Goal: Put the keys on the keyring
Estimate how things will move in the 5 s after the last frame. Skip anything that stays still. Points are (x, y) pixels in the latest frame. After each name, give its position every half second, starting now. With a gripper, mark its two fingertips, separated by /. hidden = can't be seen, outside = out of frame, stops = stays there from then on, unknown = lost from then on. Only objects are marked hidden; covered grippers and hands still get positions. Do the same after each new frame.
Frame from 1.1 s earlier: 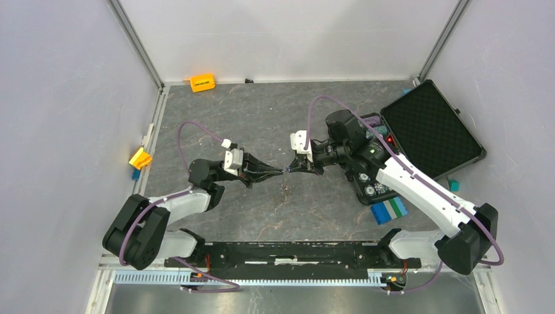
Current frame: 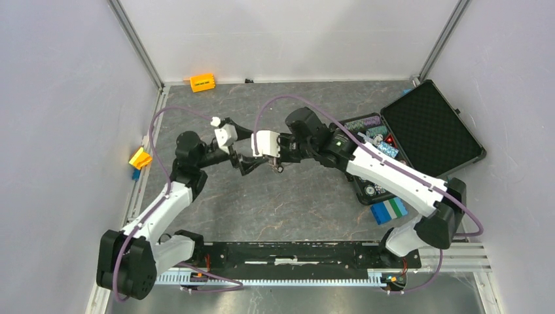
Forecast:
large metal keyring with keys: (277, 162) (260, 159) (276, 152) (289, 165) (293, 170) (296, 171) stops
robot's left gripper: (259, 134)/(268, 157) (218, 128)/(238, 141) (207, 130)/(229, 140) (211, 130)/(232, 142) (213, 131)/(234, 143) (215, 132)/(235, 143) (214, 131)/(235, 143) (202, 125)/(226, 134) (193, 125)/(218, 130) (188, 132)/(214, 137) (189, 136)/(215, 141)
robot's right gripper: (276, 150)/(276, 150) (262, 135)/(262, 135) (297, 146)/(297, 146) (313, 153)/(313, 153) (324, 168)/(324, 168) (330, 176)/(330, 170) (328, 184)/(332, 160) (326, 148)/(341, 126) (352, 128)/(378, 116) (347, 139)/(372, 126) (347, 140)/(373, 126)

